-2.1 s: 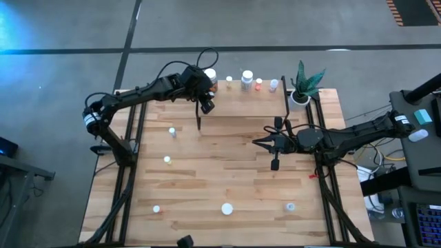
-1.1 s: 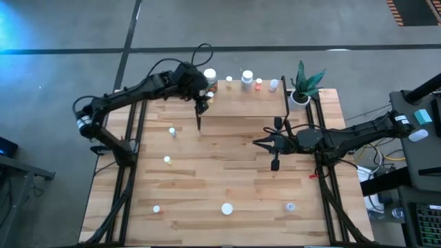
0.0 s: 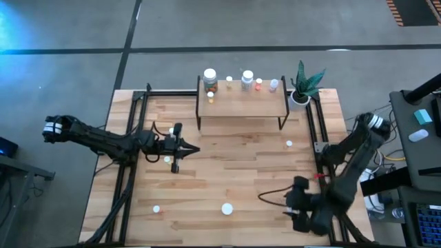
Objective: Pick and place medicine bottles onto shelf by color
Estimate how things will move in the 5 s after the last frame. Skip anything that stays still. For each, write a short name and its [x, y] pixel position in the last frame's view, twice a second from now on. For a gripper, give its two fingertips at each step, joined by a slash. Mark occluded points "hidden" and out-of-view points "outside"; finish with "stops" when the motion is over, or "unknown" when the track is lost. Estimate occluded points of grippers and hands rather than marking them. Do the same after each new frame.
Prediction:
small white medicine bottle: [289, 207] hidden hidden hidden hidden hidden hidden hidden [229, 94] stops
robot's left gripper: [200, 149]/[200, 149] [200, 148]/[200, 149] [200, 148]/[200, 148] [200, 148]/[200, 148] [198, 148]/[198, 148] [199, 149]/[199, 149] [199, 149]/[199, 149] [199, 149]/[199, 149] [199, 148]/[199, 148] [199, 150]/[199, 150] [180, 139]/[181, 142]
robot's right gripper: [284, 214]/[285, 200] [290, 217]/[295, 203] [289, 212]/[290, 206] [262, 197]/[262, 190] [232, 107]/[235, 102] [227, 96]/[231, 92] [228, 97]/[231, 93] [228, 98]/[233, 90] [242, 90]/[246, 83] [246, 124]/[246, 122] [244, 139]/[245, 138]

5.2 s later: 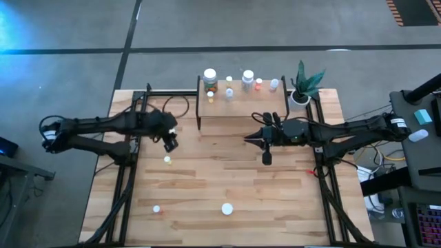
small green pill bottle: [172, 132] hidden hidden hidden hidden [199, 144] [224, 149] [232, 154] stops
robot's left gripper: [173, 129]/[177, 135] [171, 125]/[175, 133] [170, 125]/[175, 133] [172, 129]/[173, 132] [169, 132]/[170, 136] [196, 137]/[196, 142] [227, 147]/[227, 151] [232, 148]/[231, 152] [232, 148]/[231, 153] [232, 148]/[231, 154] [232, 141]/[231, 151]
robot's right gripper: [245, 139]/[245, 138] [245, 139]/[245, 138] [245, 139]/[245, 138] [244, 139]/[245, 138] [245, 140]/[245, 139] [260, 146]/[260, 145] [264, 145]/[264, 144] stops

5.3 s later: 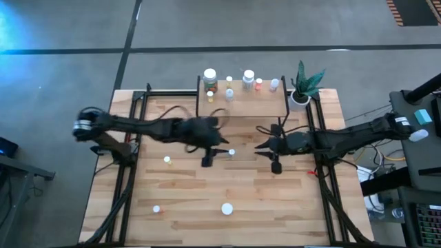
small green pill bottle: [232, 154] [232, 154] [232, 154] [232, 154] [236, 138] [246, 99] stops
robot's left gripper: [229, 144]/[229, 151] [201, 149]/[201, 152] [196, 150]/[196, 153] stops
robot's right gripper: [255, 152]/[255, 148] [238, 160]/[239, 148] [230, 158]/[233, 148] [229, 156]/[230, 149] [229, 149]/[230, 145] [243, 98]/[246, 95] [241, 96]/[244, 93] [245, 94]/[249, 90] [246, 95]/[254, 88] [267, 105]/[274, 97] [269, 138]/[271, 136]

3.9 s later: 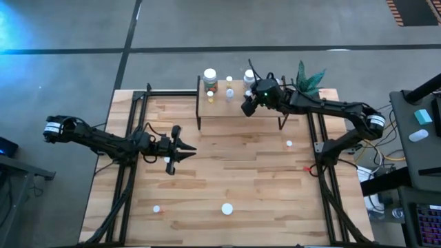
small orange pill bottle: [288, 145] hidden hidden [288, 145] hidden hidden hidden hidden [278, 139] hidden hidden
robot's right gripper: [244, 95]/[251, 88] [265, 97]/[274, 89] [269, 133]/[271, 130] [277, 144]/[280, 139] [286, 145]/[292, 140] [286, 146]/[293, 141] [285, 145]/[290, 142] [285, 146]/[288, 143] [271, 124]/[274, 120] [261, 99]/[265, 96] [262, 97]/[266, 94]

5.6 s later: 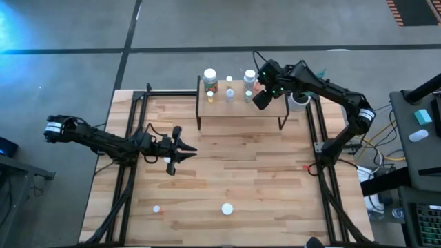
large orange pill bottle: [227, 209] [227, 209] [227, 209] [227, 209] [227, 209] [227, 209] [227, 209] [233, 197] [255, 150] [276, 103] [277, 97]
robot's right gripper: [262, 97]/[266, 93] [261, 95]/[269, 88] [257, 103]/[261, 96] [244, 159]/[243, 153] [241, 209]/[235, 191] [230, 218]/[223, 203] [227, 216]/[221, 203] [228, 214]/[224, 205] [256, 143]/[259, 133] [276, 100]/[284, 95] [272, 95]/[280, 91]

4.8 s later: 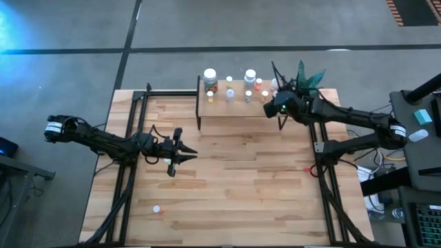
robot's left gripper: [198, 153]/[197, 156] [198, 153]/[197, 156] [198, 153]/[197, 156] [198, 155]/[197, 158] [197, 166]/[196, 169] [170, 158]/[171, 163] [166, 155]/[166, 165] [167, 155]/[168, 165] [168, 157]/[168, 164] [178, 157]/[178, 161] [207, 134]/[207, 139]
robot's right gripper: [273, 96]/[282, 92] [272, 94]/[281, 91] [270, 94]/[281, 90] [271, 97]/[280, 91] [254, 128]/[254, 128] stops

